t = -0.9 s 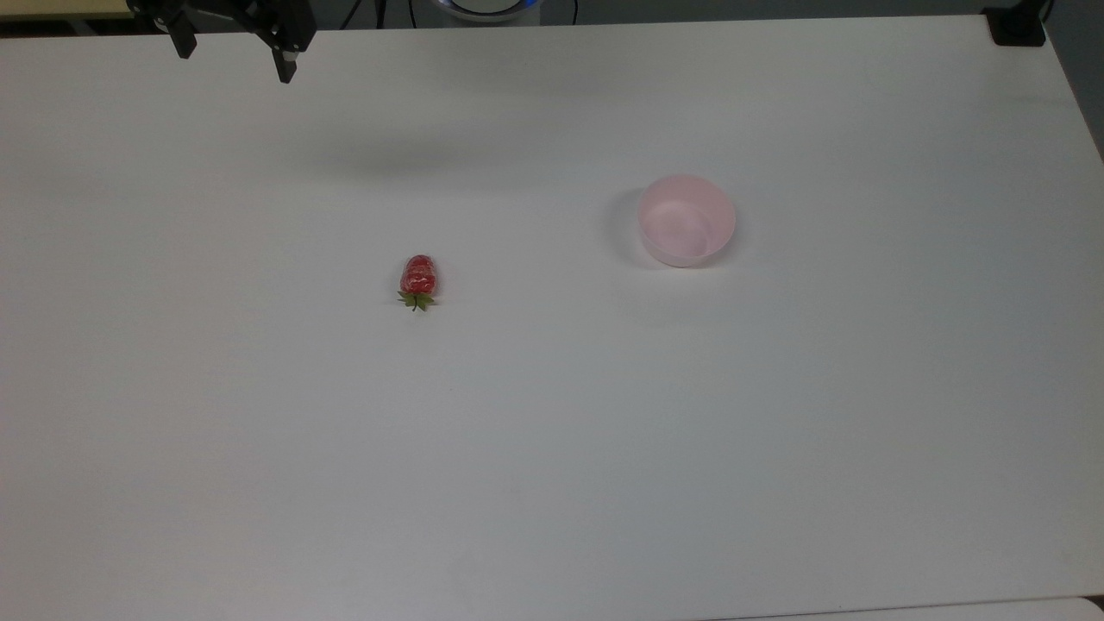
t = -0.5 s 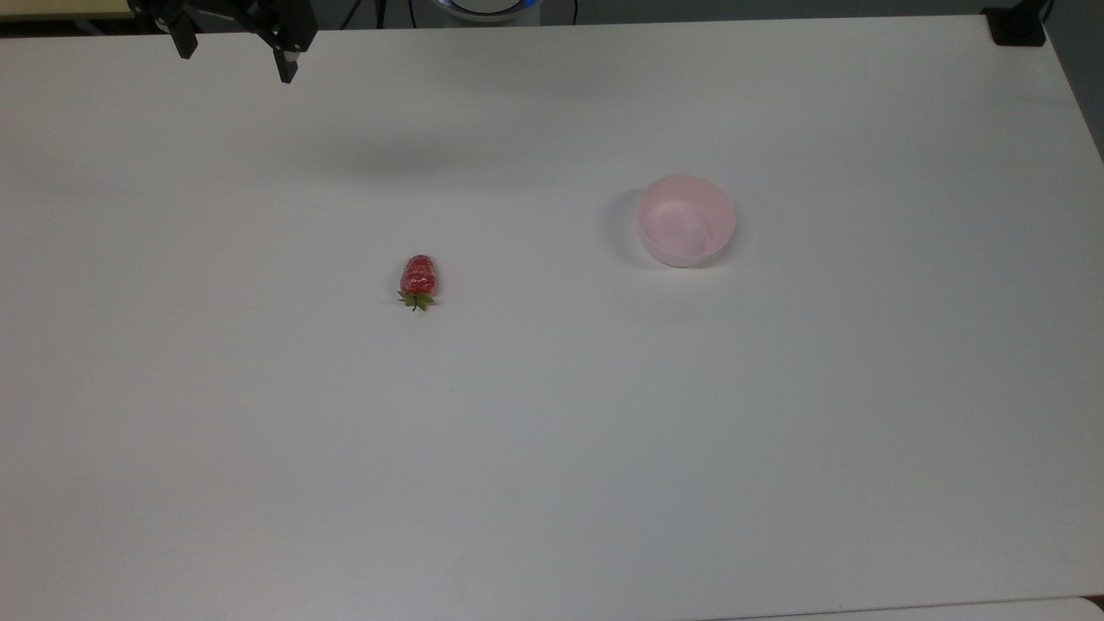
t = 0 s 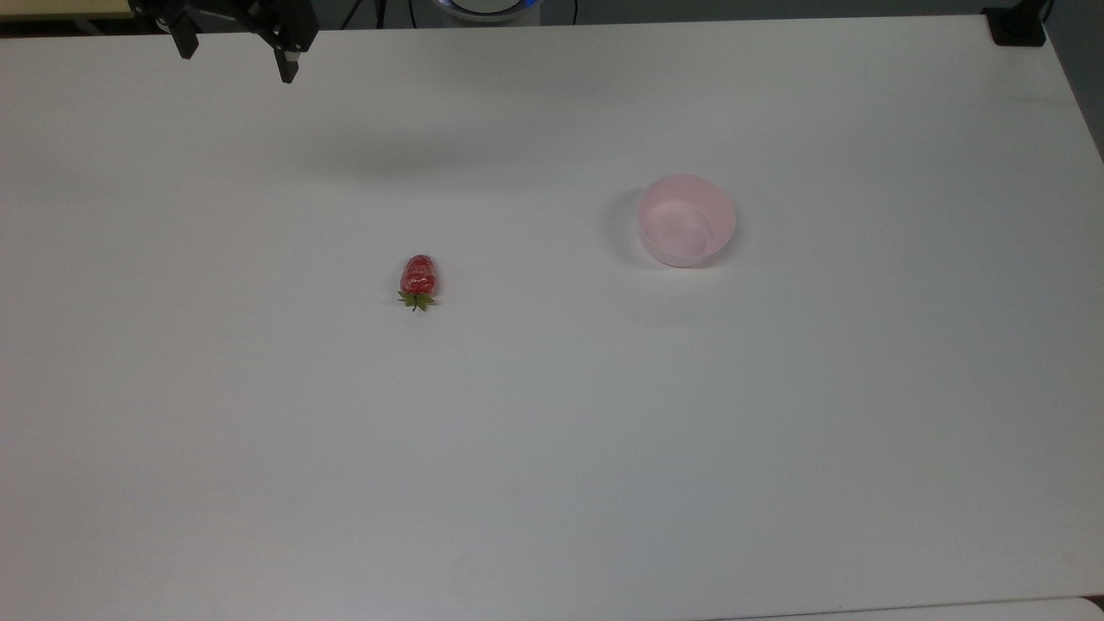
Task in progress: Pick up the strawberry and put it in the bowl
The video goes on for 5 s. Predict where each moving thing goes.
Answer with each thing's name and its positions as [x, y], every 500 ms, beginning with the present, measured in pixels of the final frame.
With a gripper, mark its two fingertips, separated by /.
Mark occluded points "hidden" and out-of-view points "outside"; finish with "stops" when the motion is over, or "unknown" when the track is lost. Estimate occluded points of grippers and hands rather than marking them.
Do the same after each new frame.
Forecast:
red strawberry: [417, 283] [417, 283] [417, 283] [417, 283] [417, 283] [417, 283] [417, 283] [413, 283] [390, 228] [441, 158] [630, 149]
gripper: [198, 53]/[289, 76] [198, 53]/[289, 76] [231, 72]/[324, 86] [326, 162]/[414, 168] [385, 230]/[461, 234] [382, 270]/[446, 275] [385, 288]/[442, 291] [397, 292]/[429, 294] [364, 236]/[400, 238] [436, 174]/[476, 173] [668, 157]/[703, 151]

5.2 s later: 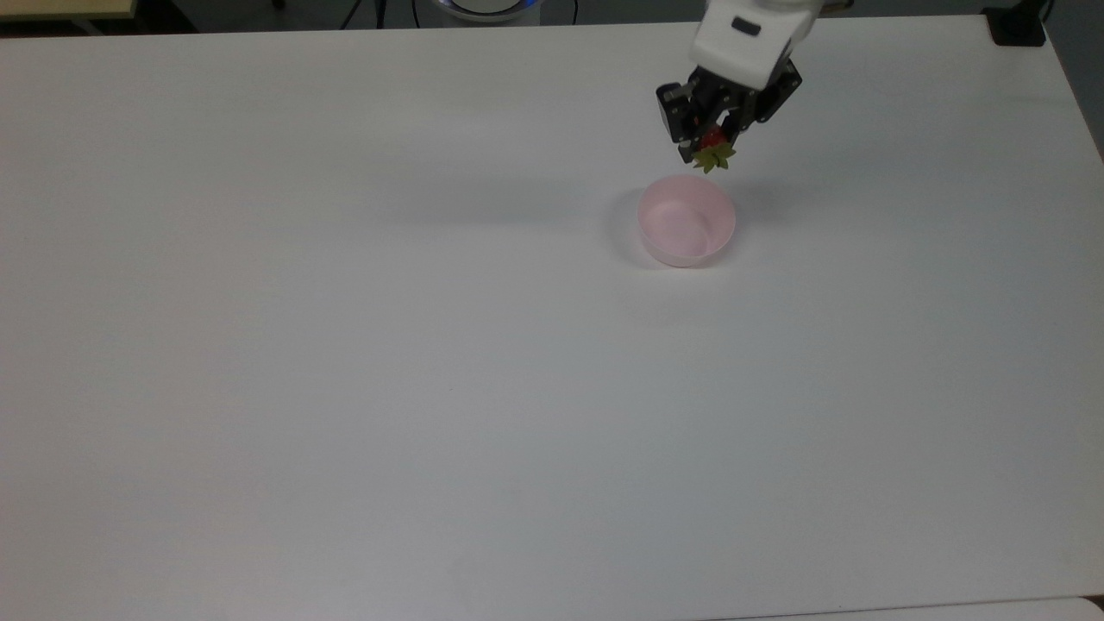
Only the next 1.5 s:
red strawberry: [711, 145] [705, 210] [697, 224] [697, 224]
gripper: [689, 158]/[722, 151] [689, 220]/[719, 213] [667, 215]/[738, 207] [488, 117]/[579, 119]

